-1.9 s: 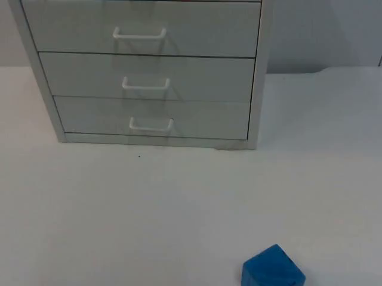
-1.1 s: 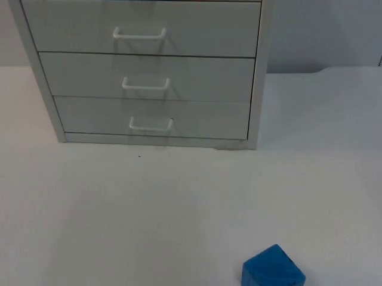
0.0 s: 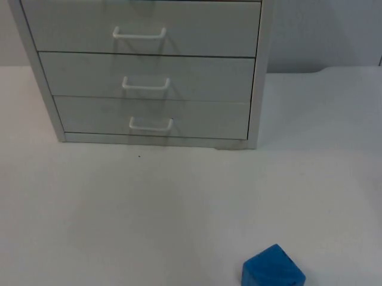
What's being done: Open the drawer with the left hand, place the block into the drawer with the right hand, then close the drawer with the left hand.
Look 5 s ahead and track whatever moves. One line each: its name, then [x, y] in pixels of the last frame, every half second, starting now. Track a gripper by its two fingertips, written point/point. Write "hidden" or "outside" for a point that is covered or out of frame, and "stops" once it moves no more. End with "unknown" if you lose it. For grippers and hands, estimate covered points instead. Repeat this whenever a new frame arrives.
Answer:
robot's left gripper: outside [15, 113]/[48, 117] [108, 90]/[123, 123] [131, 112]/[133, 139] [139, 126]/[136, 156] [137, 130]/[133, 159] [152, 132]/[149, 160] [149, 138]/[148, 165] [159, 133]/[159, 159] [159, 140]/[159, 144] [154, 142]/[154, 145]

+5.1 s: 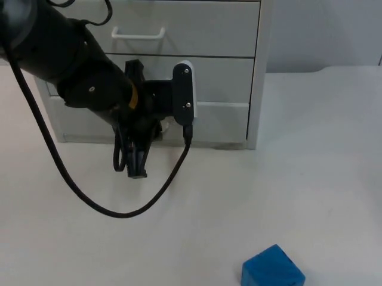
grey drawer with white handle: [151, 120] [143, 141] [135, 160] [133, 164] stops
robot's left gripper: [153, 142]/[153, 145] [140, 179]/[140, 183] [129, 229]/[129, 234] [125, 247]/[125, 251] [111, 235]/[107, 280] [101, 186]/[106, 233] [85, 103]/[107, 153] [18, 42]/[75, 99] outside outside outside

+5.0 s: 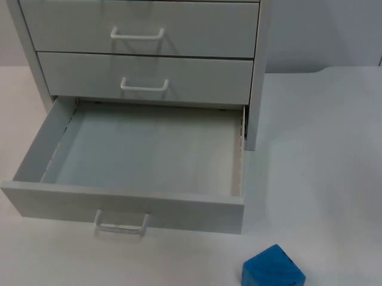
blue block: [273, 274] [273, 274] [273, 274] [273, 274] [273, 274] [278, 262] [289, 205] [292, 193] [252, 186] [204, 152] [195, 151]
robot's right gripper: outside [374, 230]/outside outside/[355, 258] outside/[316, 255] outside/[301, 266] [264, 280]/[295, 262] [282, 188]/[319, 173] [289, 189]/[325, 174] [253, 189]/[286, 171] [189, 151]/[218, 133] [183, 151]/[210, 140]

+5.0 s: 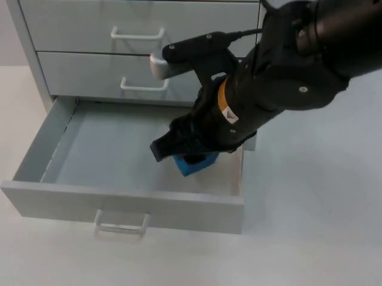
blue block: [195, 151] [186, 168] stops
robot's left gripper: outside outside outside outside outside outside outside outside outside outside [100, 146]/[100, 146]
robot's right gripper: [183, 151]/[210, 140] [172, 171]/[198, 159] [176, 156]/[215, 139] [195, 139]/[242, 118] [241, 166]/[289, 142] [320, 139]/[369, 127] outside outside outside outside outside

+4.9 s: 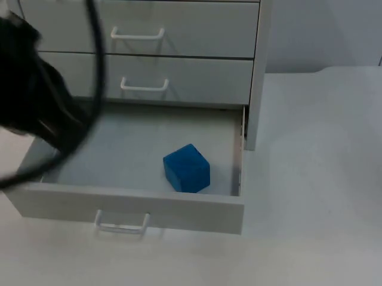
grey drawer with white handle: [133, 164] [133, 164] [133, 164] [133, 164] [133, 163] [138, 152] [145, 134] [150, 120] stops
robot's left gripper: [79, 126]/[79, 126] [133, 190]/[133, 190] [162, 199]/[162, 199] [187, 219]/[187, 219] [180, 235]/[180, 235] [170, 212]/[170, 212] [157, 143]/[157, 143] [149, 108]/[149, 108] [157, 109]/[157, 109] [162, 111]/[162, 111] [163, 125]/[163, 125]

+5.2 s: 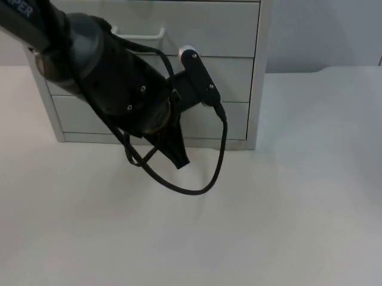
robot's left gripper: [163, 123]/[163, 123] [173, 114]/[173, 114] [150, 126]/[150, 126] [72, 29]/[72, 29] outside stops

